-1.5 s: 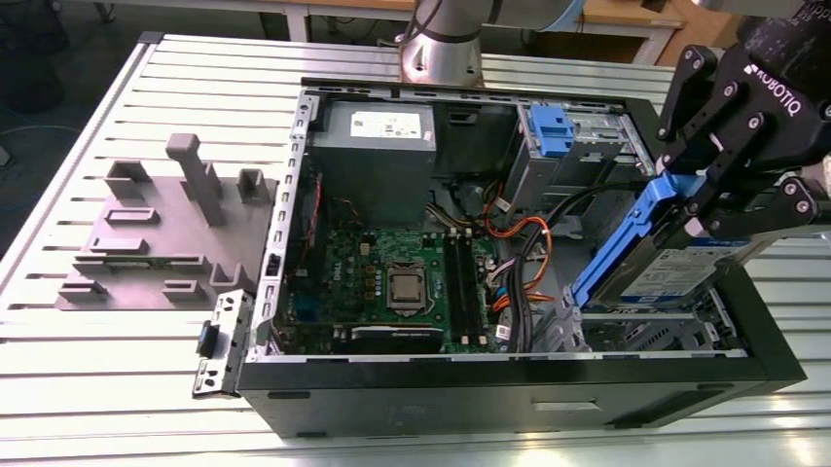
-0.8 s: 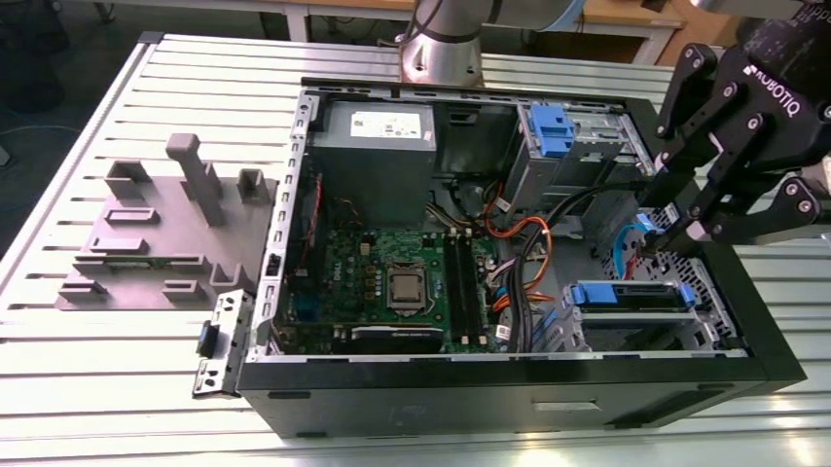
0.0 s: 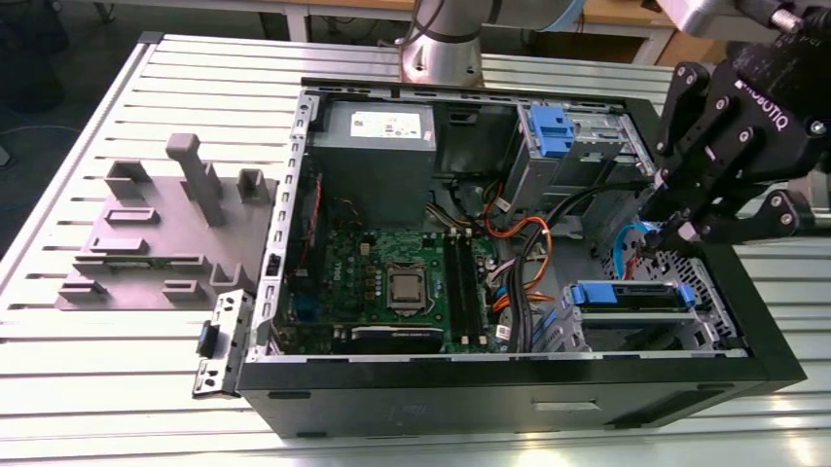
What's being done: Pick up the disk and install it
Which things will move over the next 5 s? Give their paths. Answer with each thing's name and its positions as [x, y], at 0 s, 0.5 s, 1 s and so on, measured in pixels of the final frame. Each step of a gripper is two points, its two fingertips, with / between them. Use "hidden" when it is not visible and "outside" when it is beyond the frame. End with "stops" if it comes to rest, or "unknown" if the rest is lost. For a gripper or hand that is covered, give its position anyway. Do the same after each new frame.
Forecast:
black Robotiq gripper: [641, 215]/[649, 246] [640, 223]/[647, 248] [639, 230]/[645, 249] [637, 237]/[642, 251] [633, 243]/[638, 255] [629, 248]/[634, 260] [625, 254]/[630, 264] stops

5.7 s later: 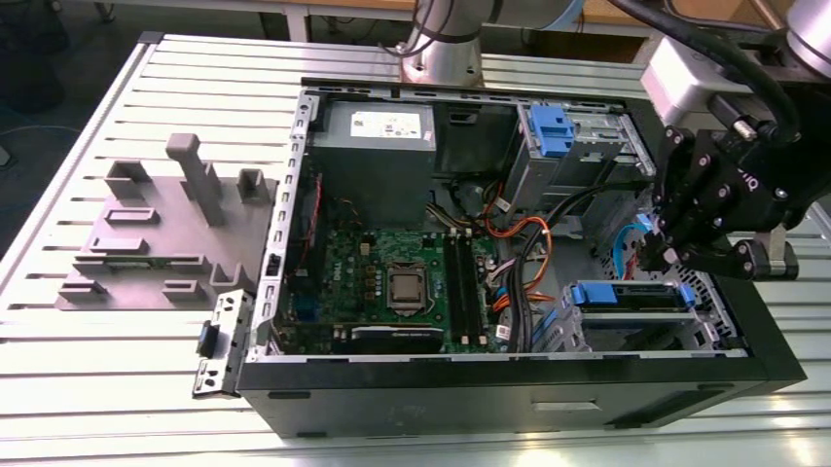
black Robotiq gripper: [640, 258]/[645, 267] [649, 258]/[654, 267] [658, 258]/[664, 267] [669, 258]/[674, 267] [669, 256]/[674, 265] [670, 253]/[675, 262] [672, 251]/[677, 260] [674, 249]/[680, 258] stops

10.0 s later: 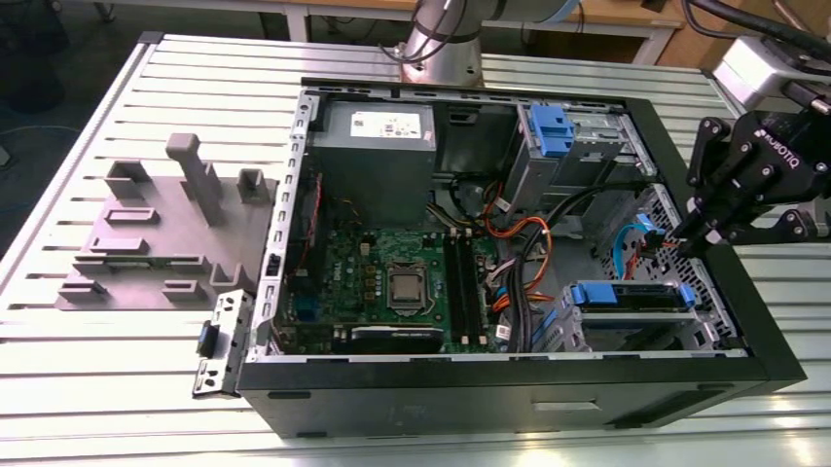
black Robotiq gripper: [674, 232]/[686, 256] [673, 235]/[685, 256] [673, 236]/[684, 256] [672, 237]/[683, 255] [671, 237]/[682, 254] [671, 237]/[682, 254] [671, 240]/[679, 254] [671, 242]/[677, 253] [670, 245]/[675, 255] [668, 249]/[673, 258] [665, 252]/[670, 262]

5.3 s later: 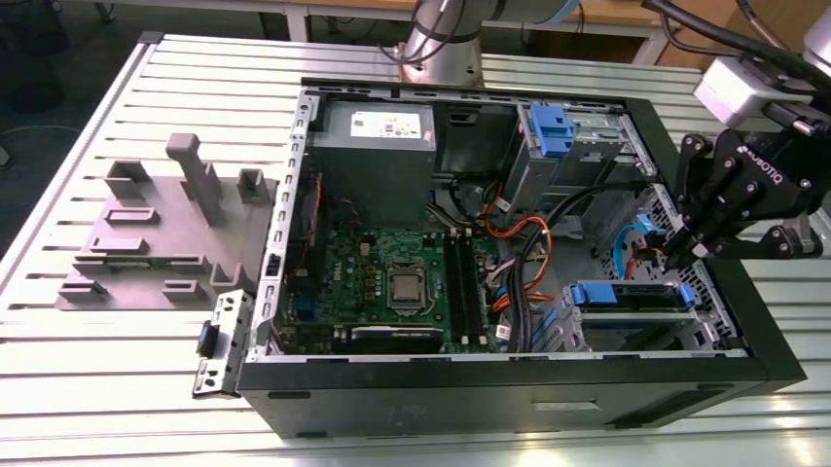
black Robotiq gripper: [663, 254]/[669, 265] [659, 261]/[664, 271] [654, 267]/[659, 278] [650, 271]/[655, 282] [647, 273]/[652, 283] stops

